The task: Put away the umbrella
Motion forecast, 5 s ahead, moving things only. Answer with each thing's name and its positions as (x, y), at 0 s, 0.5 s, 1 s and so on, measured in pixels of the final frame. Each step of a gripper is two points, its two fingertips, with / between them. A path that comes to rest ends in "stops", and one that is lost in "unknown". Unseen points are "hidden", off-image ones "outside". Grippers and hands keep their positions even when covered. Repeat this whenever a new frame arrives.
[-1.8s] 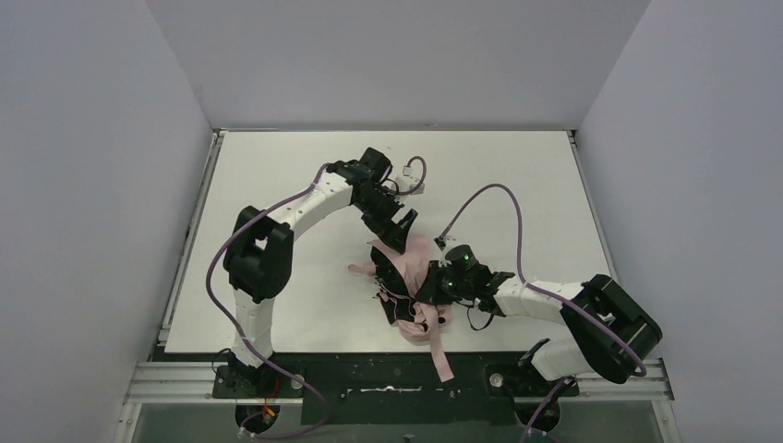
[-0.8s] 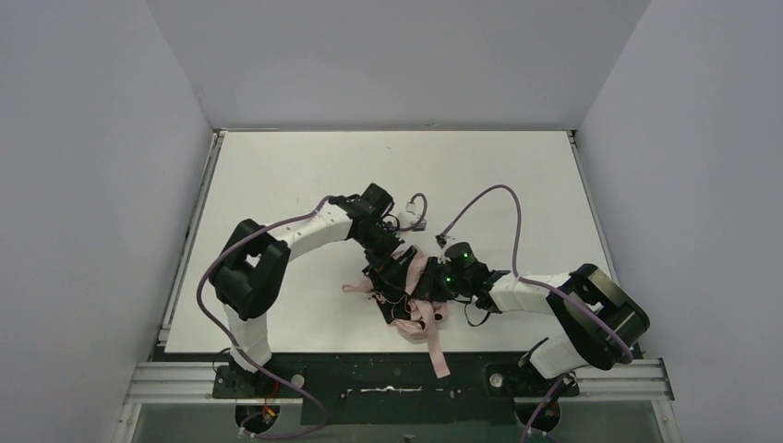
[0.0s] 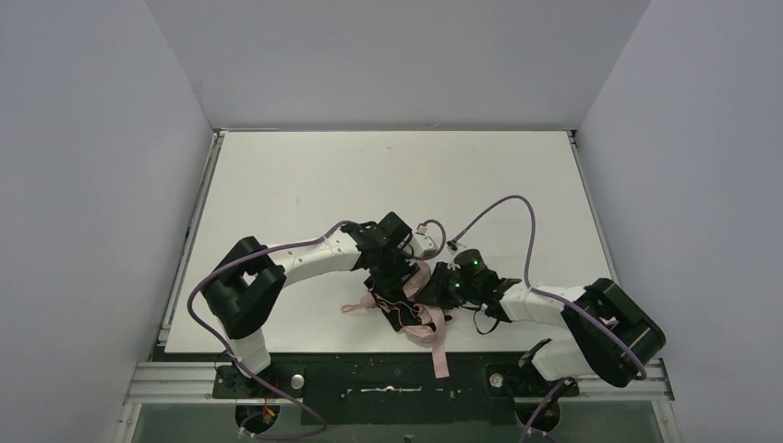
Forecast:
pink and black folding umbrella: (409, 302) (412, 306) (413, 306) (412, 296) (410, 291) (411, 290) (411, 290) (410, 289) (408, 283) (408, 276) (406, 275)
robot's left gripper: (393, 285)/(397, 293) (395, 284)/(395, 286) (392, 282)/(393, 284) (401, 281)/(402, 283) (405, 273)/(405, 275) (408, 273)/(408, 275) (409, 272)/(409, 274) (407, 272)/(407, 278) (388, 254)/(398, 278) (332, 236)/(358, 256) (352, 225)/(375, 241)
robot's right gripper: (416, 300)/(418, 300) (443, 323)/(447, 325) (461, 276)/(482, 282) (469, 212)/(498, 217) (437, 234)/(455, 219) (432, 261)/(437, 235) (432, 282)/(433, 257) (431, 283)/(431, 272) (429, 276)/(429, 272) (426, 263)/(426, 259) (421, 264)/(422, 260)

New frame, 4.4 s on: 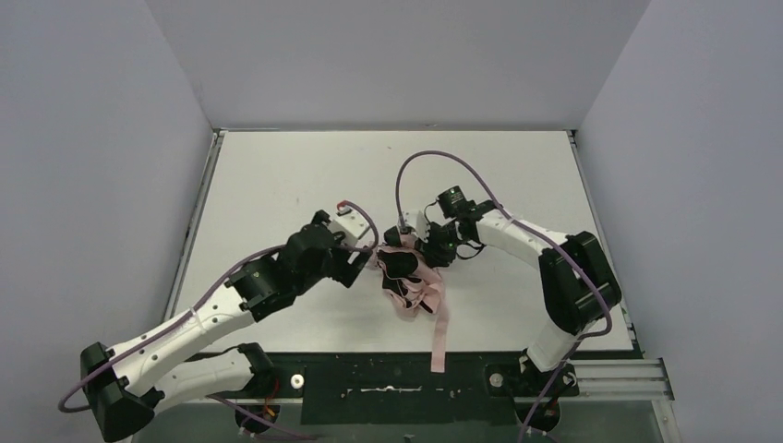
robot's left gripper: (337, 239)/(362, 260) (346, 222)/(371, 239) (365, 239)/(387, 256) (380, 237)/(399, 257) (385, 257)/(397, 278) (389, 274)/(394, 286) (389, 279)/(391, 283) (381, 274)/(383, 279) stops
robot's right gripper: (427, 264)/(427, 261) (421, 263)/(422, 259) (421, 265)/(421, 262) (420, 266)/(421, 263) (421, 267)/(421, 264) (423, 267)/(423, 264) (427, 278)/(428, 261) (451, 252)/(473, 229) (484, 211)/(514, 210) (441, 298)/(464, 298) (438, 289)/(448, 289)

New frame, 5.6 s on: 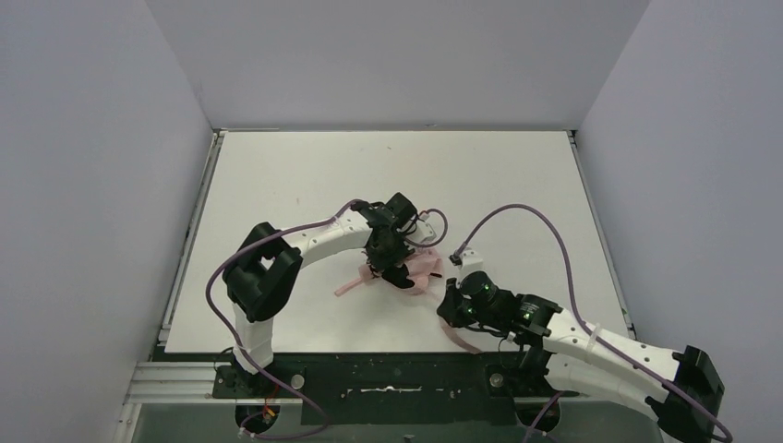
pink and black folding umbrella: (404, 269) (405, 274) (407, 275) (408, 275) (406, 276) (408, 282) (411, 286) stops
robot's left gripper: (383, 265)/(385, 270) (382, 266)/(385, 271) (385, 269)/(387, 274) (389, 272)/(392, 276) (382, 264)/(384, 268) (382, 268)/(383, 272) (392, 273)/(392, 277) (395, 272)/(395, 276) (396, 274)/(396, 278) (396, 274)/(396, 278) (388, 256)/(393, 276)
robot's right gripper: (438, 312)/(438, 312) (433, 348)/(433, 348) (442, 343)/(442, 343) (455, 317)/(455, 317) (431, 350)/(445, 339) (485, 221)/(514, 226) (459, 194)/(485, 189) (431, 247)/(445, 227) (426, 274)/(434, 253) (424, 288)/(429, 274) (426, 282)/(428, 277)

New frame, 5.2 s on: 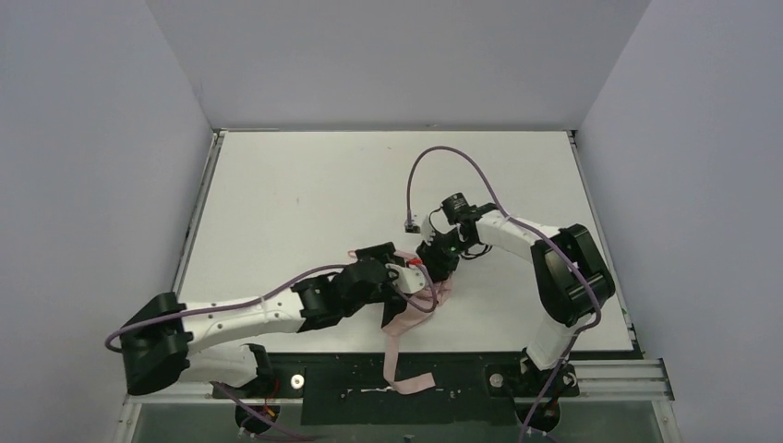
pink and black folding umbrella: (410, 288) (406, 295) (403, 299) (404, 299) (405, 301) (407, 302) (404, 290) (397, 269) (391, 257) stops
robot's left gripper: (385, 250)/(394, 274) (346, 235)/(366, 262) (375, 258)/(387, 287) (390, 273)/(398, 300) (396, 290)/(401, 309) (399, 297)/(400, 305) (393, 292)/(395, 299) (384, 266)/(388, 272) (376, 257)/(382, 263) (371, 253)/(378, 258) (370, 255)/(376, 260)
robot's right gripper: (426, 281)/(429, 276) (424, 282)/(426, 274) (422, 285)/(421, 277) (421, 285)/(421, 277) (424, 285)/(423, 278) (428, 291)/(427, 278) (427, 276)/(444, 252) (425, 296)/(449, 291) (410, 326)/(432, 321) (441, 332)/(441, 332) (459, 338)/(459, 338)

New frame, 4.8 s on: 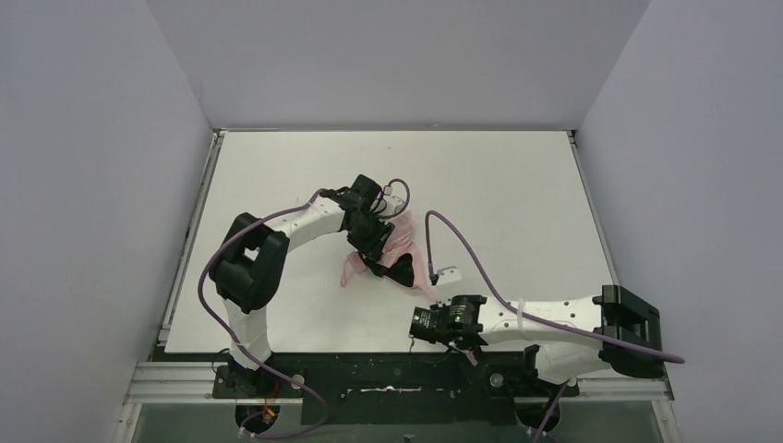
pink and black folding umbrella: (390, 255) (389, 259) (387, 264) (389, 269) (396, 278) (403, 285) (405, 288) (404, 287) (404, 287) (404, 289) (408, 292)
robot's left gripper: (371, 253)/(377, 258) (369, 259)/(376, 263) (370, 260)/(376, 266) (371, 257)/(376, 265) (376, 267)/(380, 276) (385, 272)/(386, 282) (387, 273)/(388, 284) (388, 275)/(388, 285) (387, 277)/(388, 288) (387, 283)/(386, 293) (392, 286)/(391, 296)
robot's right gripper: (457, 330)/(457, 330) (460, 348)/(460, 348) (459, 349)/(461, 348) (433, 326)/(452, 320) (470, 228)/(497, 236) (425, 264)/(446, 272) (426, 262)/(435, 266) (425, 255)/(425, 255) (409, 247)/(409, 247) (406, 265)/(406, 265) (415, 252)/(426, 251)

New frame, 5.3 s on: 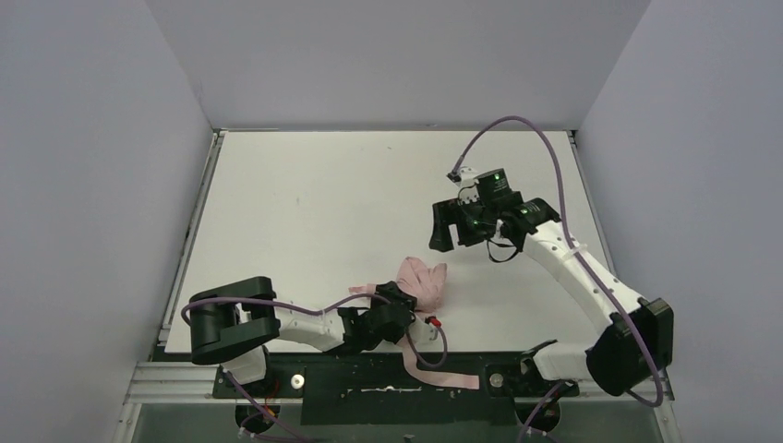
robot's left gripper: (394, 287)/(393, 296) (395, 287)/(394, 296) (397, 287)/(396, 296) (400, 287)/(399, 295) (399, 288)/(398, 296) (400, 290)/(399, 299) (400, 291)/(399, 299) (401, 292)/(400, 301) (398, 293)/(397, 302) (387, 281)/(390, 307) (347, 258)/(366, 285)
robot's right gripper: (430, 245)/(456, 238) (431, 273)/(457, 270) (425, 268)/(432, 269) (423, 254)/(423, 254) (408, 264)/(411, 263) (443, 232)/(472, 224) (427, 293)/(452, 285) (416, 299)/(436, 288) (417, 304)/(420, 302) (413, 298)/(415, 297) (411, 292)/(412, 290)

